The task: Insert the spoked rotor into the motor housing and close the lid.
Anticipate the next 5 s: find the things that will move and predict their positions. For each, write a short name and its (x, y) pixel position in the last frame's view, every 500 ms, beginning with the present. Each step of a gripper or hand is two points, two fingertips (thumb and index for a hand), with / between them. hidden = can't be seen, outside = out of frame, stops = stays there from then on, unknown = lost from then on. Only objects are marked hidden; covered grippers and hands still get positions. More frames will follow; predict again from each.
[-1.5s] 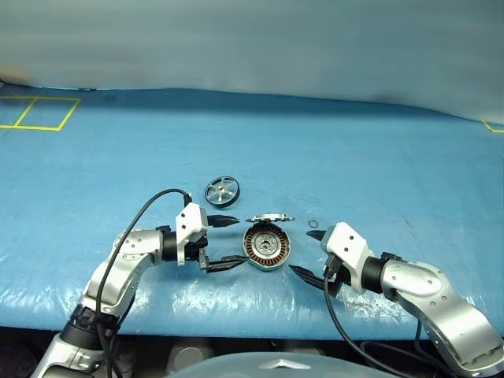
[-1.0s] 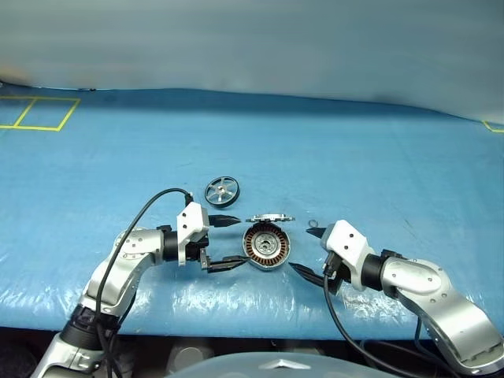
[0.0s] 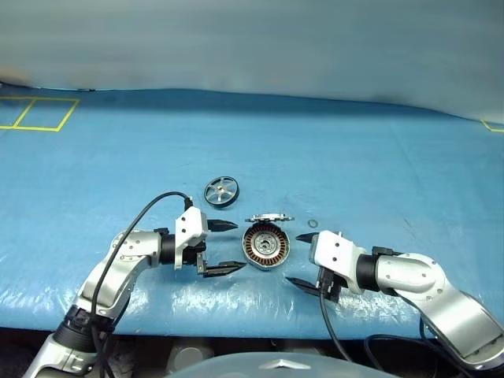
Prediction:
motor housing with copper coils: (266, 246) (266, 246) (266, 246) (267, 244) (267, 242) (269, 231) stops
round silver motor lid: (270, 218) (270, 218) (270, 218) (271, 216) (272, 214) (276, 205) stops
left gripper: (238, 226)/(247, 264) (232, 228)/(241, 265) (227, 231)/(235, 266) (227, 232)/(236, 267) (228, 233)/(236, 269) (228, 235)/(237, 272) (230, 235)/(239, 271) (231, 234)/(240, 270) (231, 232)/(239, 269) (230, 230)/(238, 267) (230, 228)/(237, 266)
right gripper: (295, 238)/(285, 277) (280, 240)/(279, 281) (265, 242)/(272, 284) (267, 240)/(274, 274) (270, 239)/(276, 263) (272, 229)/(277, 252) (275, 228)/(279, 253) (296, 221)/(290, 246) (319, 215)/(302, 233) (321, 217)/(303, 231) (319, 219)/(302, 228)

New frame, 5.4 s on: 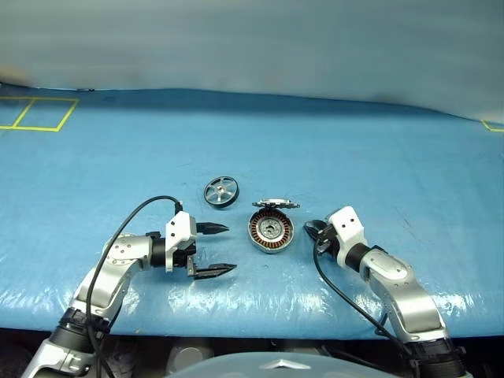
small metal ring washer: (310, 224) (310, 223) (286, 230) (279, 229) (272, 227) (269, 227) (269, 227) (269, 226) stops
right gripper: (312, 220)/(304, 226) (313, 220)/(305, 225) (288, 225)/(282, 235) (281, 224)/(275, 233) (274, 222)/(268, 230) (272, 222)/(266, 230) (271, 222)/(265, 230) (272, 221)/(265, 230) stops

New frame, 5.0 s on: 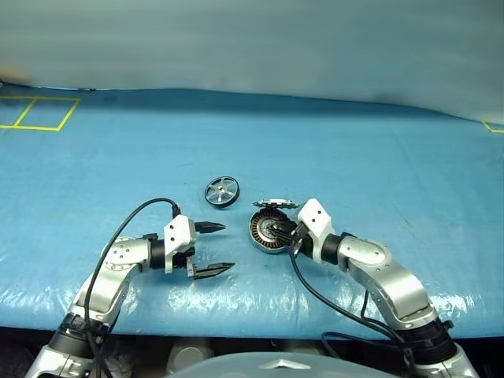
left gripper: (226, 227)/(235, 264) (225, 228)/(235, 264) (225, 228)/(234, 264) (224, 228)/(234, 265) (225, 229)/(234, 265) (225, 229)/(234, 265) (224, 229)/(233, 265) (224, 228)/(233, 265) (225, 228)/(233, 265) (225, 229)/(234, 265) (213, 202)/(226, 233)
right gripper: (275, 221)/(269, 228) (275, 221)/(269, 228) (274, 221)/(268, 228) (273, 221)/(267, 228) (272, 221)/(265, 229) (278, 217)/(265, 231) (281, 210)/(266, 227) (273, 218)/(267, 225) (268, 220)/(265, 225) (273, 221)/(270, 225) (269, 233)/(267, 236)

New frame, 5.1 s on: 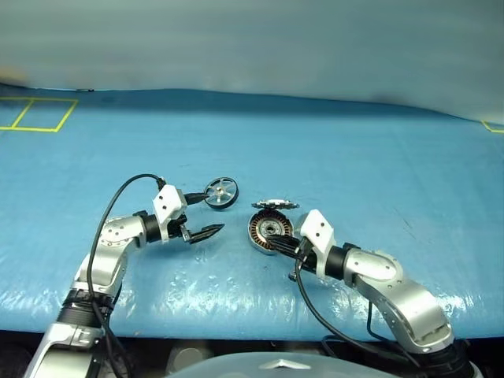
round silver motor lid: (276, 204) (276, 204) (276, 204) (276, 204) (276, 204) (276, 204) (276, 204) (276, 204) (279, 206) (284, 212) (281, 210)
spoked rotor: (222, 192) (222, 192) (222, 192) (226, 197) (226, 200) (230, 206) (240, 222) (251, 236) (264, 225) (266, 236) (259, 250)
left gripper: (210, 195)/(224, 224) (212, 161)/(227, 190) (221, 165)/(231, 194) (228, 180)/(233, 208) (229, 182)/(232, 209) (231, 187)/(233, 214) (239, 201)/(242, 231) (247, 213)/(252, 245) (260, 203)/(265, 233) (264, 212)/(266, 244) (258, 225)/(260, 259)
right gripper: (268, 235)/(265, 239) (277, 232)/(275, 235) (283, 229)/(280, 232) (283, 232)/(281, 235) (283, 232)/(281, 234) (285, 231)/(283, 234) (299, 230)/(296, 233) (311, 229)/(309, 231) stops

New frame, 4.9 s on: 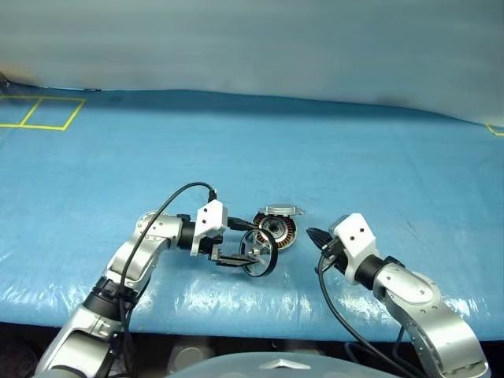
spoked rotor: (258, 253) (262, 241) (266, 229) (268, 225) stops
left gripper: (257, 228)/(259, 261) (261, 217)/(263, 250) (264, 206)/(267, 238) (265, 201)/(268, 232) (262, 199)/(268, 233) (246, 207)/(253, 243) (232, 214)/(247, 246) (232, 213)/(250, 243) stops
right gripper: (309, 228)/(306, 231) (307, 230)/(305, 233) (306, 233)/(303, 236) (304, 234)/(301, 237) (303, 235)/(301, 237) (313, 230)/(310, 232) (305, 237)/(302, 239) (301, 245)/(294, 251) (313, 237)/(287, 258) stops

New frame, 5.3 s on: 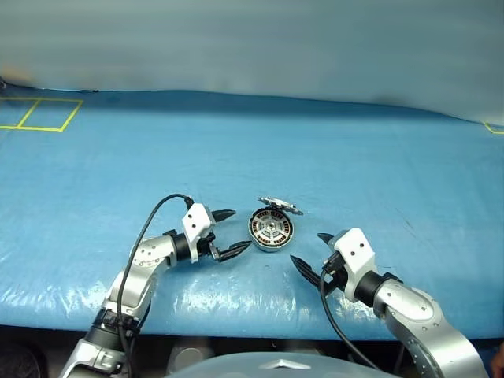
round silver motor lid: (280, 205) (279, 209) (276, 214) (273, 220) (271, 227) (271, 227) (278, 207) (281, 197) (282, 194) (280, 197) (272, 210)
left gripper: (236, 212)/(252, 242) (232, 212)/(249, 241) (227, 213)/(246, 240) (224, 213)/(244, 240) (228, 213)/(246, 241) (230, 214)/(247, 241) (232, 215)/(248, 242) stops
right gripper: (317, 234)/(290, 254) (303, 223)/(283, 239) (286, 214)/(277, 223) (272, 209)/(271, 213) (271, 221)/(269, 224) (287, 222)/(285, 225) (302, 229)/(300, 232) (309, 223)/(307, 226) (311, 205)/(309, 207) (302, 181)/(299, 184) (276, 199)/(274, 203)
human hand: (500, 367)/(495, 375) (499, 364)/(493, 369) (498, 361)/(491, 362) (494, 352)/(488, 352) (443, 292)/(438, 306) (269, 199)/(259, 192) (277, 210)/(251, 197) (341, 223)/(320, 211) (386, 235)/(370, 223) outside outside

